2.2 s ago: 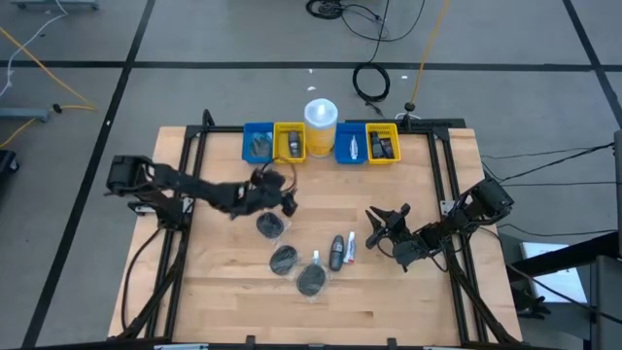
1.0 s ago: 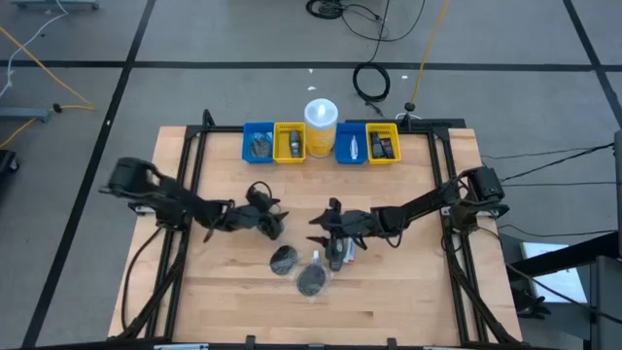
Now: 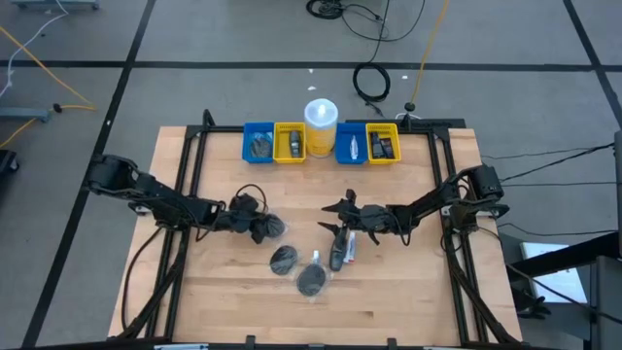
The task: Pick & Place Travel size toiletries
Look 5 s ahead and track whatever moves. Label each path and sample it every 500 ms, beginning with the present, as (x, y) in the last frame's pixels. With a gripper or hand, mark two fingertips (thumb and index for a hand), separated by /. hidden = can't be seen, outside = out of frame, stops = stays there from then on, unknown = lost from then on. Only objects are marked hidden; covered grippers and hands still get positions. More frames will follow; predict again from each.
dark round wrapped packet: (272, 227) (266, 195) (262, 165) (260, 143) stops
human hand: outside outside outside (208, 343)/(193, 334) (205, 346)/(214, 332) (197, 346)/(204, 332) outside outside outside outside outside
robot's left gripper: (266, 218)/(268, 220) (273, 198)/(273, 198) (252, 138)/(252, 138) (260, 129)/(260, 129) (263, 134)/(263, 134) (262, 139)/(262, 139) (264, 134)/(265, 140) (259, 126)/(264, 135) (293, 170)/(294, 175) (302, 218)/(302, 223) (293, 246)/(291, 254)

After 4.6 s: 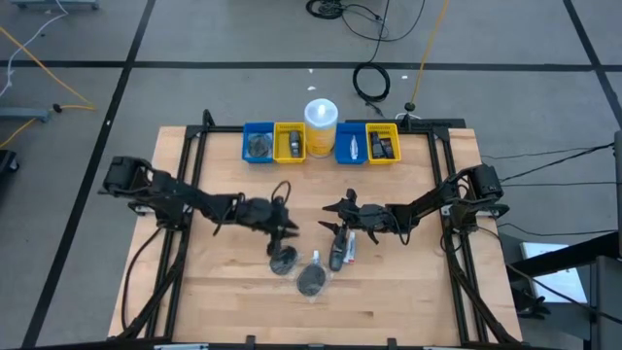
dark round wrapped packet: (284, 260) (284, 260) (283, 262) (281, 265) (272, 224) (262, 169) (262, 143) stops
robot's left gripper: (300, 230)/(300, 235) (294, 242)/(291, 252) (298, 244)/(294, 257) (291, 252)/(290, 254) (283, 238)/(283, 238) (262, 147)/(262, 147) (261, 122)/(261, 122) (267, 136)/(267, 136) (265, 141)/(266, 151) (257, 140)/(258, 143) (257, 135)/(257, 136)

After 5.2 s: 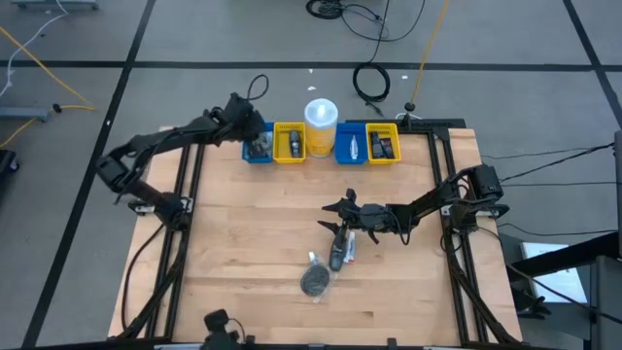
small white toothpaste tube: (350, 248) (350, 248) (350, 248) (350, 248) (348, 247) (347, 225) (347, 190) (348, 156) (346, 144) stops
robot's left gripper: (259, 132)/(260, 132) (283, 188)/(283, 188) (278, 207)/(278, 207) (279, 203)/(279, 203) (289, 211)/(289, 211) stops
robot's right gripper: (318, 220)/(321, 208) (321, 222)/(324, 210) (341, 238)/(341, 226) (350, 253)/(356, 243) (344, 246)/(351, 237) (345, 222)/(346, 221) (346, 146)/(347, 146) (348, 137)/(349, 137) (347, 140)/(349, 139) (343, 134)/(351, 130) (326, 198)/(328, 189)

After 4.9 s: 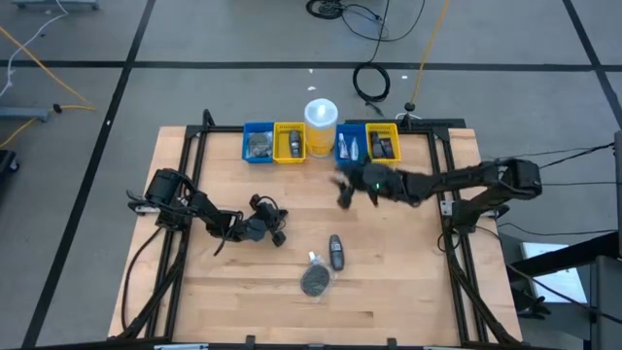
small dark gray bottle: (336, 253) (336, 253) (335, 253) (330, 246) (323, 234) (318, 218) (316, 207) (309, 202) (294, 184) (283, 165) (282, 142)
robot's left gripper: (288, 211)/(289, 212) (288, 211)/(289, 212) (288, 211)/(289, 212) (288, 211)/(289, 212) (289, 213)/(290, 214) (300, 208)/(303, 218) (315, 198)/(319, 218) (320, 203)/(322, 216) (313, 203)/(315, 214) (280, 155)/(289, 163) (278, 137)/(288, 141)
robot's right gripper: (329, 176)/(334, 168) (331, 241)/(332, 230) (336, 252)/(343, 236) (331, 262)/(336, 245) (331, 252)/(332, 240) (319, 217)/(322, 206) (317, 212)/(319, 200) (316, 215)/(318, 202) (320, 219)/(323, 203) (320, 214)/(325, 196) (319, 213)/(324, 195)

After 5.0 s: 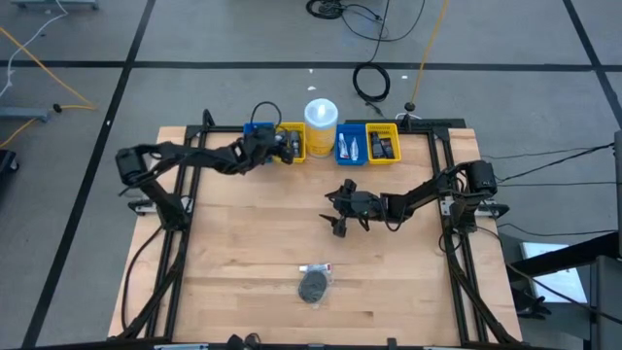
small white toothpaste tube: (316, 268) (316, 268) (316, 268) (316, 268) (316, 268) (316, 267) (316, 268) (314, 261) (336, 191) (354, 150) (352, 145)
robot's left gripper: (277, 137)/(287, 141) (279, 134)/(290, 138) (276, 134)/(290, 138) (280, 137)/(293, 146) (289, 188)/(296, 200) (283, 205)/(290, 216) stops
robot's right gripper: (319, 213)/(324, 195) (319, 213)/(324, 196) (319, 213)/(324, 195) (319, 220)/(322, 203) (323, 259)/(319, 242) (328, 267)/(327, 253) (325, 266)/(324, 258) (322, 265)/(322, 265) (344, 180)/(344, 180) (357, 146)/(357, 146) (352, 145)/(357, 144)

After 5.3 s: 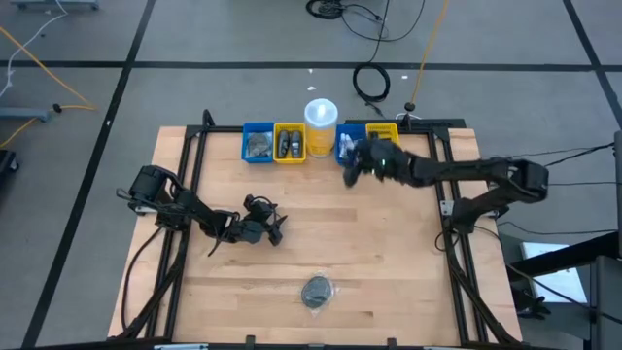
dark round wrapped packet: (317, 293) (317, 293) (311, 273) (305, 254) (300, 231) (302, 226) (306, 230) (290, 226) (269, 183) (257, 143) (259, 143)
robot's left gripper: (280, 206)/(288, 216) (281, 206)/(289, 217) (299, 223)/(303, 237) (300, 246)/(301, 263) (291, 242)/(289, 257) (292, 220)/(289, 236) (301, 226)/(298, 239) (300, 233)/(300, 234) (268, 180)/(269, 181) (239, 144)/(240, 145) (241, 149)/(241, 152)
robot's right gripper: (338, 157)/(344, 151) (330, 254)/(329, 245) (331, 312)/(322, 293) (314, 285)/(310, 273) (308, 236)/(307, 235) (307, 231)/(307, 231) (308, 237)/(308, 237) (316, 232)/(317, 230) (335, 217)/(338, 212) (329, 218)/(332, 214) (329, 220)/(332, 215)

